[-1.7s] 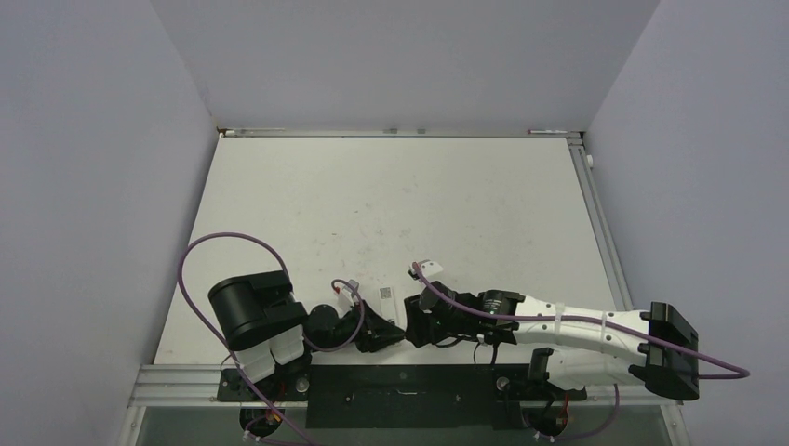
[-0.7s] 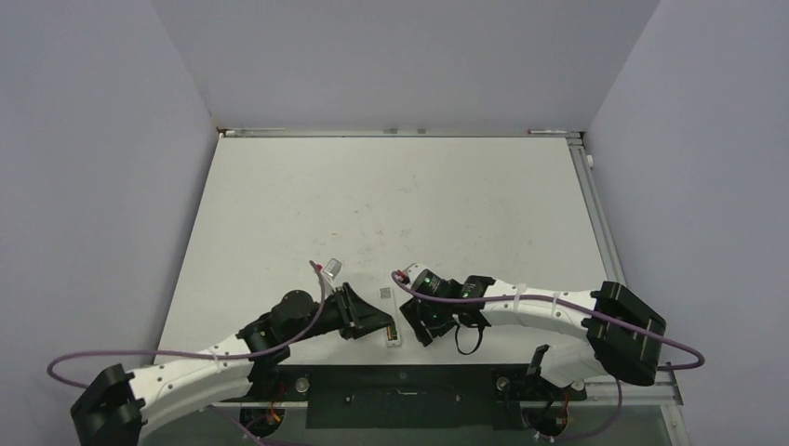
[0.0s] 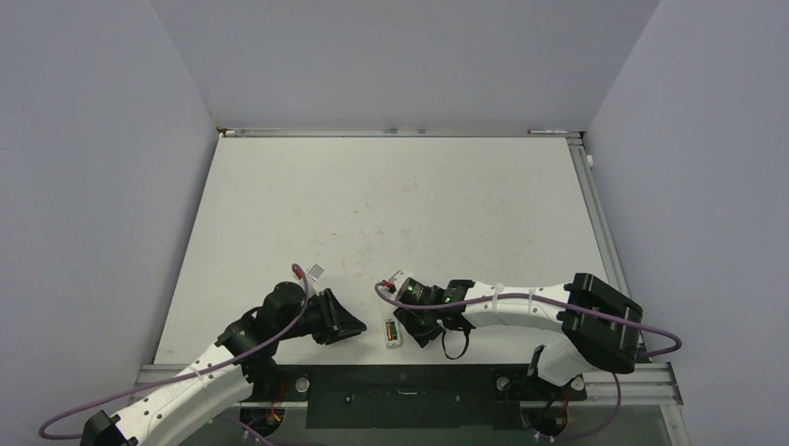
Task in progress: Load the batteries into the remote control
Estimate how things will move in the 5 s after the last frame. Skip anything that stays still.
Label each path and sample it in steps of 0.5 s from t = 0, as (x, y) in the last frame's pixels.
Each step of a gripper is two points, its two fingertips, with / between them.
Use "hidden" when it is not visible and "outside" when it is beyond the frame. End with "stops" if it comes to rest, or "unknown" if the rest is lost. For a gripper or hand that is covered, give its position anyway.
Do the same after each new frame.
robot's right gripper: (417, 339)/(427, 329) (420, 339)/(427, 334) (424, 341)/(430, 337) (416, 337)/(423, 333) (398, 332)/(402, 331) (402, 328)/(417, 324) (434, 315)/(452, 312) (429, 310)/(444, 307) stops

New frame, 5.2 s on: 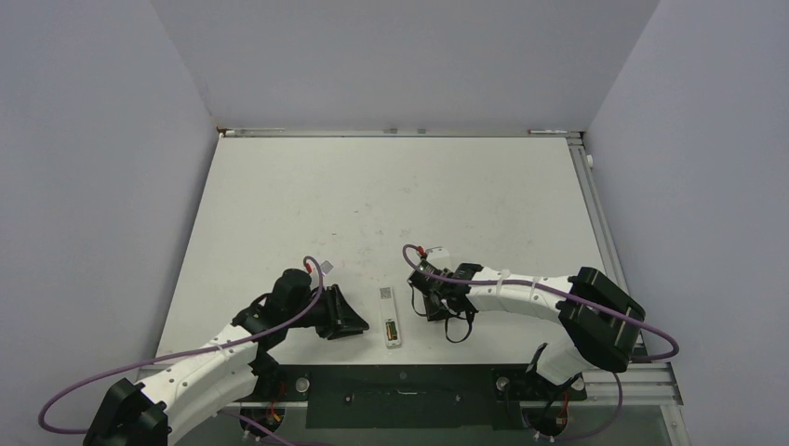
robot's left gripper: (362, 329)/(368, 325) (363, 329)/(368, 325) (363, 327)/(368, 323) (361, 316)/(367, 313) (347, 311)/(353, 310) (341, 313)/(349, 312) stops
robot's right gripper: (433, 315)/(441, 313) (438, 315)/(445, 313) (429, 317)/(437, 315) (402, 327)/(409, 325) (391, 334)/(399, 332) stops

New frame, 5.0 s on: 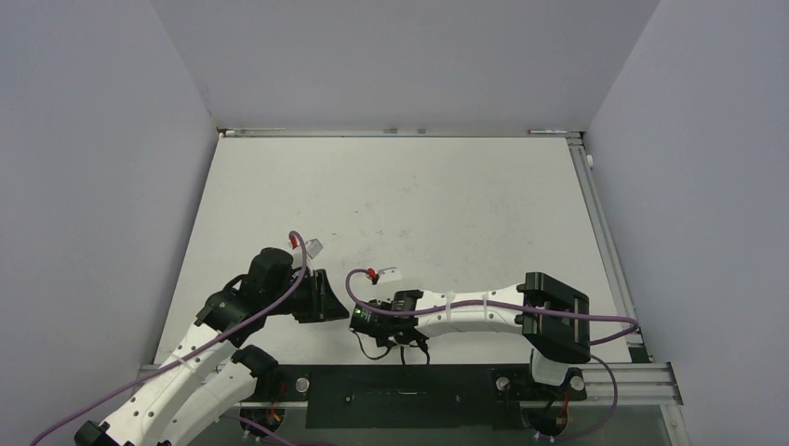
robot's left gripper: (340, 313)/(348, 312) (341, 314)/(349, 313) (345, 329)/(352, 327) (357, 335)/(362, 334) (360, 333)/(364, 332) (360, 332)/(365, 331) (360, 333)/(364, 332) (360, 333)/(364, 332) (362, 331)/(367, 329) (384, 273)/(390, 272) (402, 270)/(405, 269)
robot's right gripper: (386, 336)/(398, 333) (385, 332)/(399, 329) (397, 326)/(411, 324) (404, 330)/(412, 329) (399, 329)/(404, 328) (395, 330)/(399, 329) (394, 331)/(398, 331) (394, 332)/(397, 331) (399, 326)/(403, 325) (413, 328)/(417, 327) (424, 329)/(427, 328)

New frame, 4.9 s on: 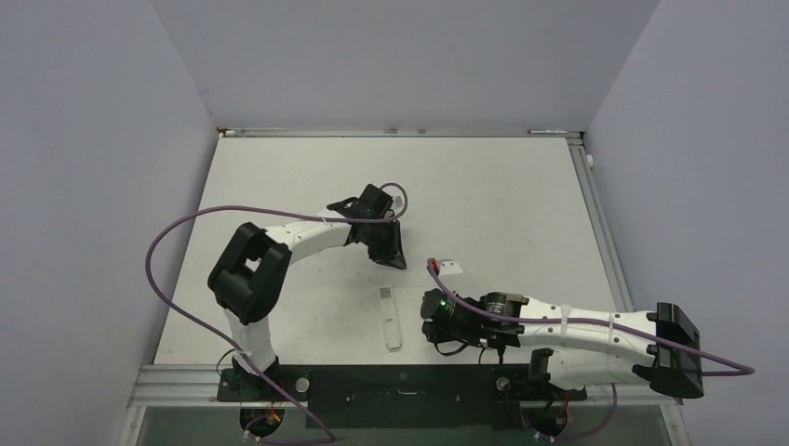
robot's left gripper: (403, 267)/(406, 266) (394, 283)/(396, 283) (388, 286)/(390, 286) (376, 295)/(377, 295) (365, 310)/(367, 310) (346, 312)/(353, 311) (336, 319)/(347, 316) (339, 322)/(351, 319) stops
robot's right gripper: (423, 329)/(427, 328) (426, 330)/(430, 329) (427, 331)/(431, 330) (434, 325)/(441, 324) (431, 322)/(445, 321) (420, 320)/(438, 318) (408, 321)/(430, 319) (405, 320)/(427, 318) (405, 321)/(425, 319) (404, 321)/(421, 319) (402, 322)/(418, 320)

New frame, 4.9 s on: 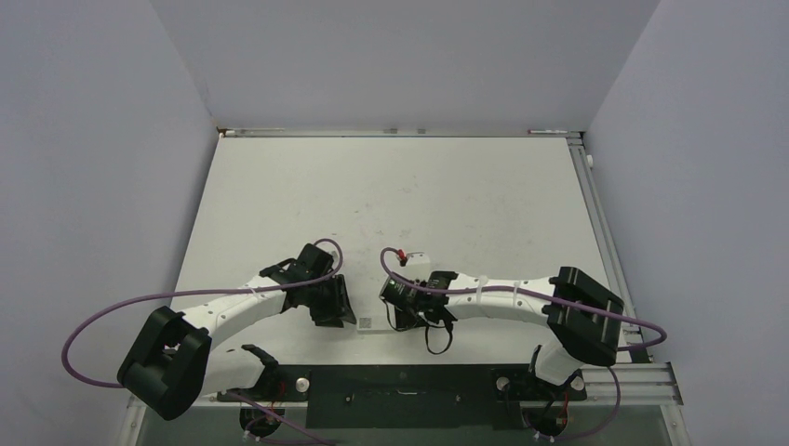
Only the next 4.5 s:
white remote control: (390, 323) (390, 323) (390, 323) (390, 322) (390, 314) (386, 296) (381, 280) (387, 275) (395, 282) (388, 293)
robot's left gripper: (343, 323)/(354, 320) (349, 327)/(359, 323) (344, 317)/(356, 314) (334, 307)/(348, 300) (332, 313)/(346, 304) (360, 306)/(370, 292) (377, 272)/(377, 264) (381, 268)/(381, 264) (390, 275)/(402, 272) (373, 282)/(408, 279)
robot's right gripper: (403, 322)/(418, 320) (402, 323)/(417, 320) (396, 322)/(422, 311) (391, 331)/(409, 307) (399, 327)/(405, 319) (391, 305)/(401, 300) (377, 298)/(384, 296) (379, 294)/(392, 292) (438, 290)/(468, 288) (445, 287)/(477, 284)

